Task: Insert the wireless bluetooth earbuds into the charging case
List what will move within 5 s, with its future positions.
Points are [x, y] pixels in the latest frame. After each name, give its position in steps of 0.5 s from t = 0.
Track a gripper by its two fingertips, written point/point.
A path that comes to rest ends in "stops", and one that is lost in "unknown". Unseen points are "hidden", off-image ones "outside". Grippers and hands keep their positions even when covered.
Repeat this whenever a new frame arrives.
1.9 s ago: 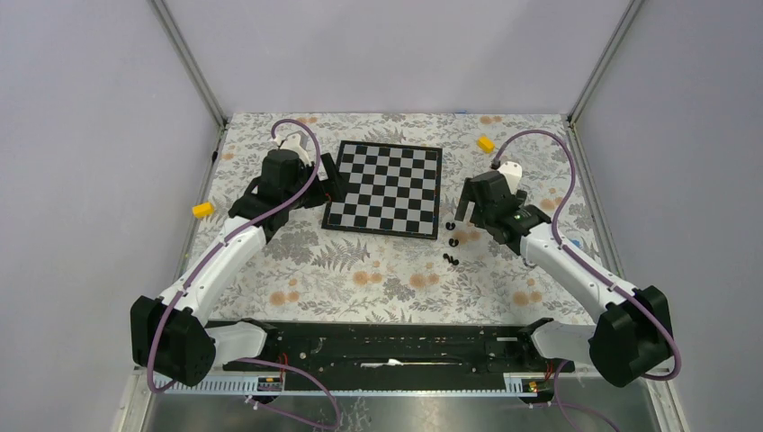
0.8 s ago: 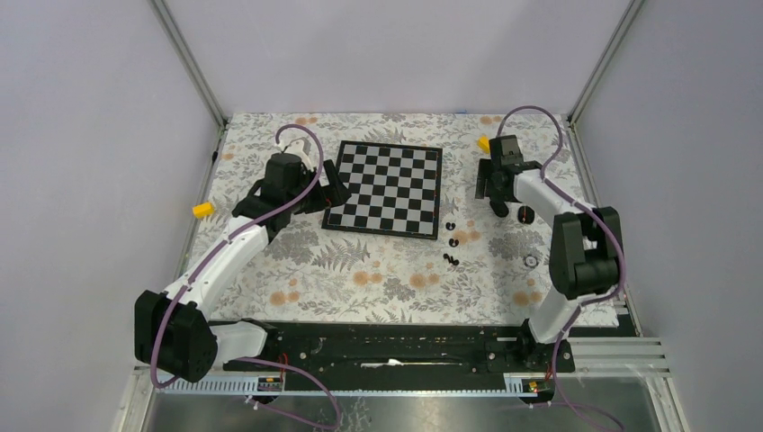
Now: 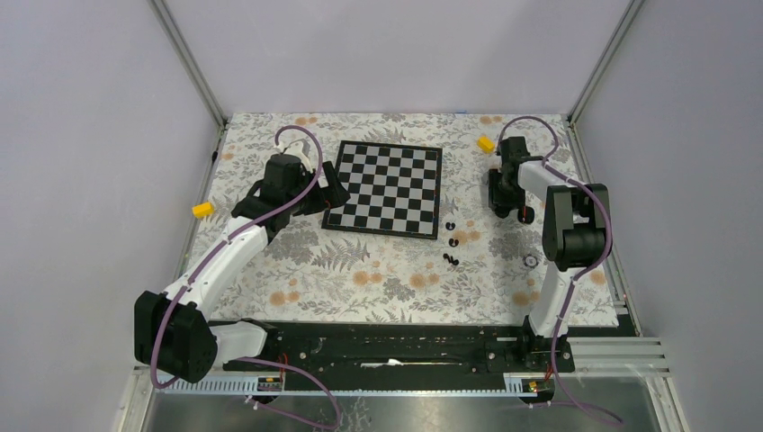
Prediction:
black oval charging case: [500, 208] [486, 201] [435, 216] [410, 250] [407, 263] stops
robot's left gripper: [319, 203]/[349, 195] [326, 205]/[354, 197] [338, 213]/[363, 203] [335, 218]/[360, 206] [340, 226]/[364, 213] [348, 237]/[374, 227] [354, 238]/[379, 228] [356, 239]/[381, 228] [376, 243]/[396, 230] [393, 250]/[411, 236] [404, 256]/[421, 242]
robot's right gripper: [493, 209]/[508, 209] [487, 208]/[502, 208] [417, 216]/[429, 210] [408, 263]/[418, 253] [400, 276]/[417, 259] [411, 275]/[434, 260] [425, 251]/[445, 250] [411, 273]/[429, 273] [416, 275]/[428, 274] [420, 259]/[433, 260] [408, 262]/[422, 268]

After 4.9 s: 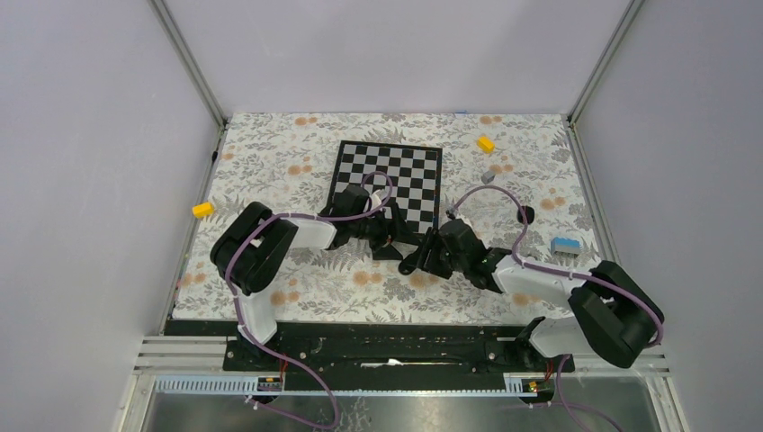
black oval charging case: [409, 264] [409, 265] [410, 265] [411, 265] [411, 265] [409, 264] [408, 264] [408, 264] hidden hidden [392, 259]
robot's left gripper: [404, 256]/[421, 243] [404, 258]/[420, 244] [404, 257]/[419, 243] [405, 261]/[417, 250] [404, 264]/[414, 254] [404, 265]/[410, 258] [398, 254]/[413, 244] [341, 221]/[362, 207] [332, 233]/[355, 218] [339, 237]/[360, 221] [361, 253]/[376, 237]
robot's right gripper: [408, 261]/[422, 267] [404, 263]/[417, 270] [404, 259]/[415, 266] [412, 258]/[421, 264] [411, 256]/[418, 261] [410, 254]/[415, 258] [409, 253]/[424, 259] [405, 254]/[431, 253] [398, 263]/[418, 261] [392, 266]/[406, 262] [391, 263]/[404, 258]

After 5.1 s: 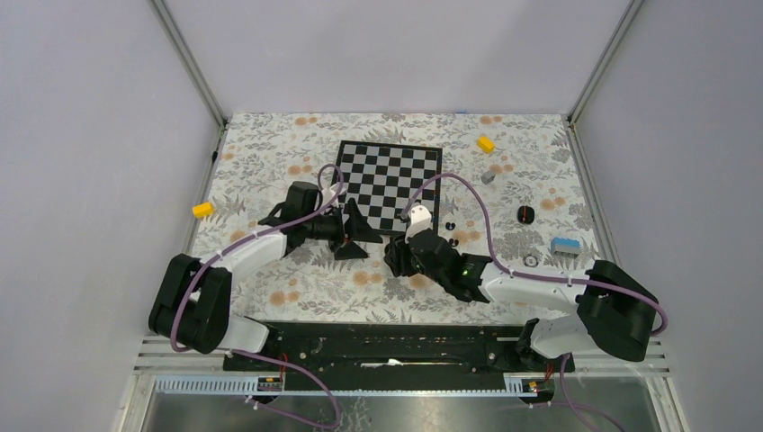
black oval charging case: [392, 259] [390, 259] [389, 259] [387, 255] [386, 251] [386, 247] stops
robot's left gripper: [368, 254]/[382, 240] [379, 260]/[390, 249] [388, 258]/[391, 255] [386, 257]/[390, 253] [384, 248]/[389, 244] [381, 245]/[384, 242] [384, 236]/[386, 234] stops
robot's right gripper: [386, 257]/[399, 252] [381, 257]/[393, 251] [380, 260]/[393, 254] [380, 261]/[407, 248] [397, 240]/[411, 237] [389, 237]/[401, 238] [388, 240]/[394, 241] [388, 239]/[389, 240] [392, 239]/[391, 241] [392, 238]/[392, 241] [387, 233]/[388, 235]

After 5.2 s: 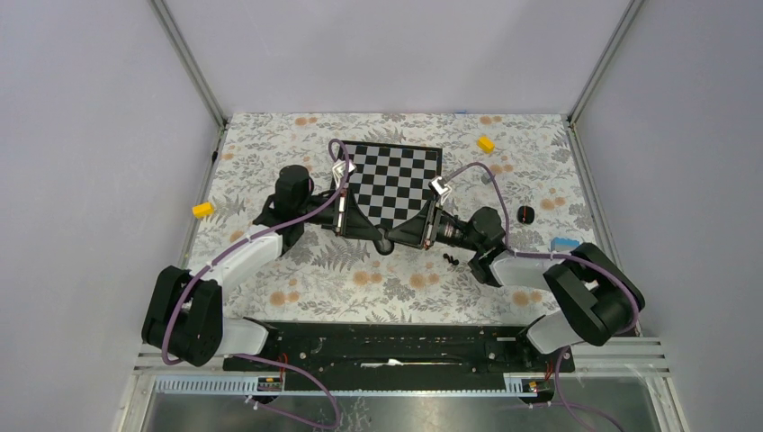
black oval charging case: [383, 242] [382, 244] [384, 245] [384, 246] [386, 245] [389, 243] [393, 243] [397, 243] [393, 234] [389, 227] [384, 222]
robot's left gripper: [383, 237]/[383, 236] [382, 240]/[383, 239] [382, 241]/[383, 240] [382, 242]/[383, 241] [382, 241]/[383, 240] [383, 239]/[385, 238] [382, 239]/[384, 237] [376, 238]/[383, 233] [371, 233]/[384, 227] [373, 224]/[379, 217] [378, 226]/[378, 215]
robot's right gripper: [385, 233]/[385, 234] [387, 236]/[387, 236] [390, 235]/[395, 235] [384, 236]/[385, 239] [384, 238]/[385, 239] [389, 236]/[391, 237] [393, 235]/[395, 236] [396, 239]/[398, 240] [395, 235]/[398, 236] [389, 220]/[390, 222] [386, 214]/[386, 216]

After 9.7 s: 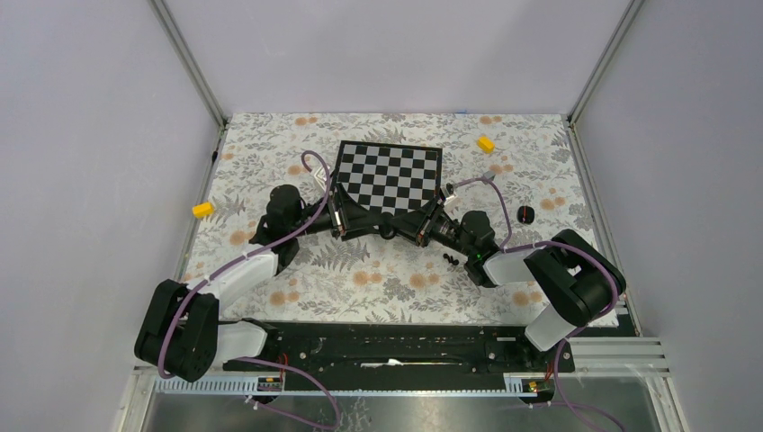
black oval charging case: [387, 226] [394, 222] [397, 222] [395, 221] [396, 220] [398, 218] [400, 216] [400, 215] [397, 208] [385, 212] [384, 212]
robot's left gripper: [376, 228]/[383, 219] [366, 219]/[379, 217] [357, 221]/[377, 250] [376, 226]/[390, 257] [365, 206]/[389, 233] [357, 197]/[391, 210] [361, 213]/[379, 204] [373, 216]/[379, 201] [381, 219]/[381, 203] [381, 217]/[380, 204] [380, 216]/[381, 209]
robot's right gripper: [387, 220]/[388, 223] [389, 221]/[390, 225] [395, 214]/[397, 220] [394, 219]/[396, 224] [394, 216]/[395, 222] [398, 220]/[400, 224] [400, 212]/[402, 215] [400, 210]/[401, 213] [397, 203]/[398, 205] [382, 208]/[382, 210] [382, 206]/[382, 209]

